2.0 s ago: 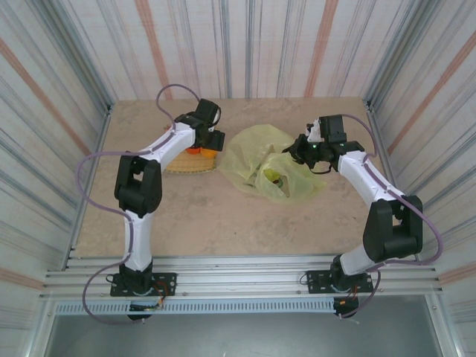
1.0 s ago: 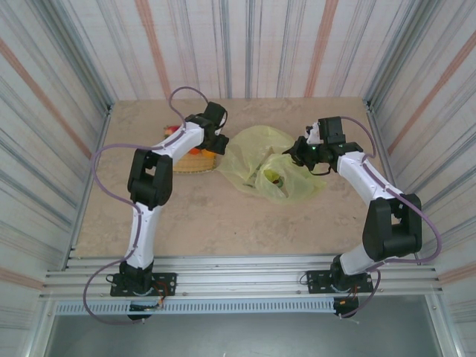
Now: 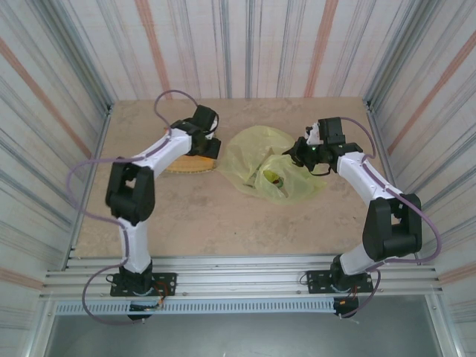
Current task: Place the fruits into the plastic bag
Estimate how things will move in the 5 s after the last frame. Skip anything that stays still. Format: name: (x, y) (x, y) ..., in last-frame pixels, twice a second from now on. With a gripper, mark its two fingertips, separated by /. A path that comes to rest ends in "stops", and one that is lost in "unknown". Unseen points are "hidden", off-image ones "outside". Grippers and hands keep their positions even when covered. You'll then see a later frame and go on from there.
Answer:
orange-yellow fruit: (208, 151) hidden hidden hidden hidden (277, 192) stops
robot's left gripper: (200, 149)/(216, 152) (224, 162)/(239, 166) (256, 172)/(269, 177) (253, 170)/(267, 174) (259, 166)/(273, 170) (269, 173)/(285, 177) (263, 173)/(281, 178) (227, 154)/(245, 158) (163, 144)/(181, 136) (156, 136)/(173, 127) (162, 135)/(176, 128)

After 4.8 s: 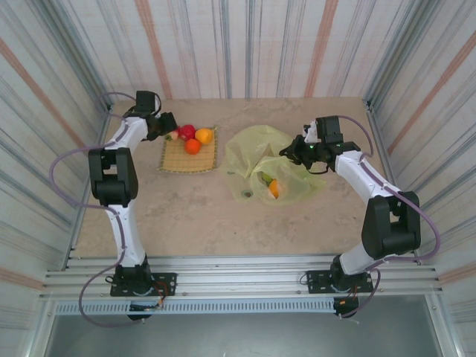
strawberry: (173, 132) (173, 135) (172, 135) (170, 136) hidden (209, 162) (246, 181) (260, 166) (264, 180) stops
robot's left gripper: (160, 133)/(176, 125) (163, 136)/(177, 130) (162, 139)/(177, 133) (162, 140)/(176, 136) (156, 132)/(170, 127) (206, 171)/(220, 174) (243, 181)/(256, 186) (253, 169)/(267, 172) (257, 165)/(274, 167) (250, 167)/(268, 170) (226, 181)/(243, 185)

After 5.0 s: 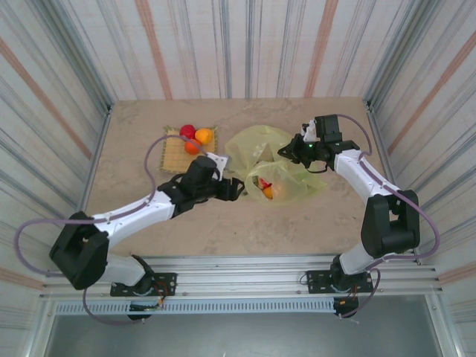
orange-yellow fruit: (272, 192) (272, 192) (274, 192) (282, 194) stops
robot's left gripper: (226, 181)/(244, 185) (225, 191)/(240, 190) (243, 187)/(243, 187) (252, 176)/(252, 176) (228, 179)/(241, 180) (173, 159)/(192, 153) (178, 153)/(199, 150) (188, 148)/(204, 148) (189, 148)/(201, 148) (179, 132)/(192, 132) (201, 158)/(212, 162)
robot's right gripper: (279, 153)/(279, 153) (279, 153)/(279, 153) (282, 154)/(282, 154) (296, 146)/(296, 146) (291, 147)/(292, 147) (289, 146)/(289, 147) (287, 148)/(287, 148) stops

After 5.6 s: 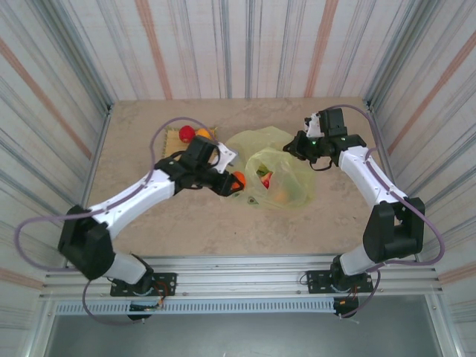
red-orange tangerine: (237, 181) hidden (297, 198) stops
robot's left gripper: (233, 182)/(242, 188) (271, 185)/(281, 192) (277, 182)/(290, 191) (262, 178)/(275, 187) (237, 169)/(250, 178) (183, 144)/(201, 143) (167, 146)/(187, 138) (174, 138)/(192, 129) (176, 136)/(192, 129) (179, 135)/(193, 129) (181, 138)/(193, 132)

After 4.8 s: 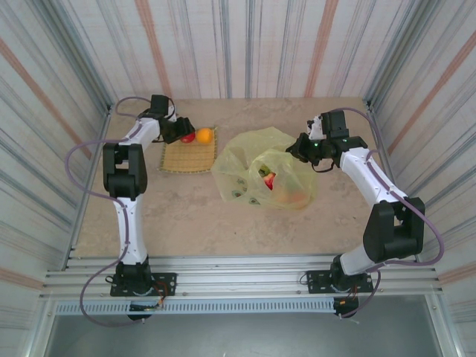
red apple: (187, 135) (182, 141) (185, 142) (203, 157) (226, 176) (254, 183) (263, 189) (260, 190) hidden (236, 190) (236, 190)
robot's left gripper: (180, 137)/(194, 131) (178, 142)/(188, 137) (177, 143)/(184, 134) (198, 163)/(202, 153) (223, 179)/(230, 169) (256, 179)/(267, 172) (262, 186)/(277, 180) (256, 184)/(272, 181) (240, 165)/(256, 164) (211, 150)/(229, 148) (180, 143)/(202, 139)

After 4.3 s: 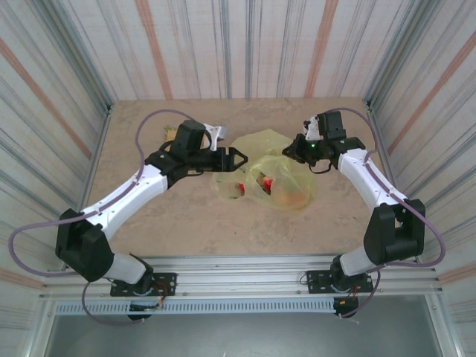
round yellow orange: hidden hidden hidden hidden (205, 135) (202, 133) (196, 129) (228, 152) (263, 181) hidden hidden
robot's left gripper: (230, 160)/(246, 159) (184, 141)/(205, 137) (186, 143)/(207, 140) (191, 141)/(213, 139) (195, 140)/(211, 138) (198, 139)/(210, 138) (191, 134)/(204, 132) (222, 154)/(235, 156) (261, 179)/(272, 184) (264, 184)/(278, 191) (262, 182)/(278, 190)

